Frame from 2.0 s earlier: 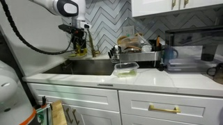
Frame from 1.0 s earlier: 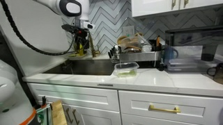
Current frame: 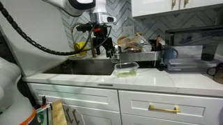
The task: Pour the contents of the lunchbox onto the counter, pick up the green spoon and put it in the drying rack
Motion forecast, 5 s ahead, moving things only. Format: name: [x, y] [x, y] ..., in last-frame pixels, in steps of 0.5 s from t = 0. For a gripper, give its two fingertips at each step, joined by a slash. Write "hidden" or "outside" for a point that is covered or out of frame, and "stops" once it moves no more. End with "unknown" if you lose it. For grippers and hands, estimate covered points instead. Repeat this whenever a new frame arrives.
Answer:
clear plastic lunchbox: [126, 69] [126, 69] [126, 69] [126, 69] [126, 69] [127, 69] [129, 69] [133, 68] [139, 60] [144, 54] [147, 50]
green spoon: [128, 73] [128, 73] [128, 73] [128, 73] [128, 73] [128, 73] [131, 73] [138, 72] [145, 64] [146, 62] [142, 65]
gripper: [108, 57]/[99, 55] [118, 59]/[108, 57] [136, 63]/[125, 61] [144, 66]/[131, 63] [145, 67]/[133, 64] [142, 70]/[136, 68] [141, 68]/[139, 68] [146, 62]/[144, 62] [147, 49]/[146, 50] [147, 43]/[146, 44] [147, 37]/[146, 39]

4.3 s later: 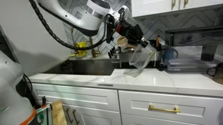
clear plastic lunchbox: [142, 56] [145, 52] [148, 47] [151, 43] [151, 49] [152, 58] [152, 66] [150, 69] [151, 70] [156, 69] [156, 69]
green spoon: [148, 60] [144, 64] [139, 68] [135, 71] [133, 72] stops
gripper: [147, 44]/[146, 46] [147, 41]/[147, 43] [146, 33]/[146, 36] [145, 29]/[146, 31] [146, 34]/[147, 36] [153, 44]/[152, 46] [158, 58]/[157, 59] [154, 67]/[153, 67] [151, 73]/[151, 72] [151, 72]/[152, 71] [149, 70]/[155, 65]

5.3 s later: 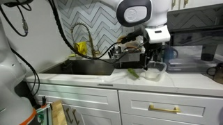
green spoon: [133, 73] [133, 73] [133, 73] [133, 73] [133, 73] [133, 72] [135, 70] [139, 63] [143, 56] [149, 49] [155, 40]
gripper: [146, 70]/[154, 62] [132, 64]/[140, 57] [132, 64]/[140, 57] [128, 70]/[137, 64] [129, 73]/[137, 69] [131, 74]/[135, 72] [133, 74]/[134, 74] [136, 74]/[136, 74] [144, 62]/[145, 62] [145, 55]/[145, 55] [154, 48]/[154, 48]

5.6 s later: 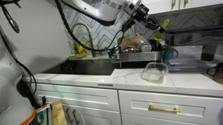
green spoon: [162, 30] [160, 30] [158, 31] [157, 31] [158, 33] [158, 35] [158, 36] [157, 42] [156, 44] stops
gripper: [164, 31]/[164, 31] [160, 26]/[160, 26] [158, 28]/[158, 28] [159, 31]/[159, 31] [159, 34]/[159, 34] [160, 35]/[160, 35] [160, 36]/[160, 36] [160, 36]/[160, 35] [159, 36]/[158, 34] [157, 29]/[158, 30] [154, 27]/[153, 29]

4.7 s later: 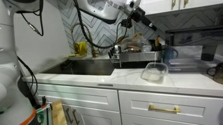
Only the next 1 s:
gripper: [156, 28]/[156, 30] [153, 27]/[152, 30] [149, 30]/[145, 32]

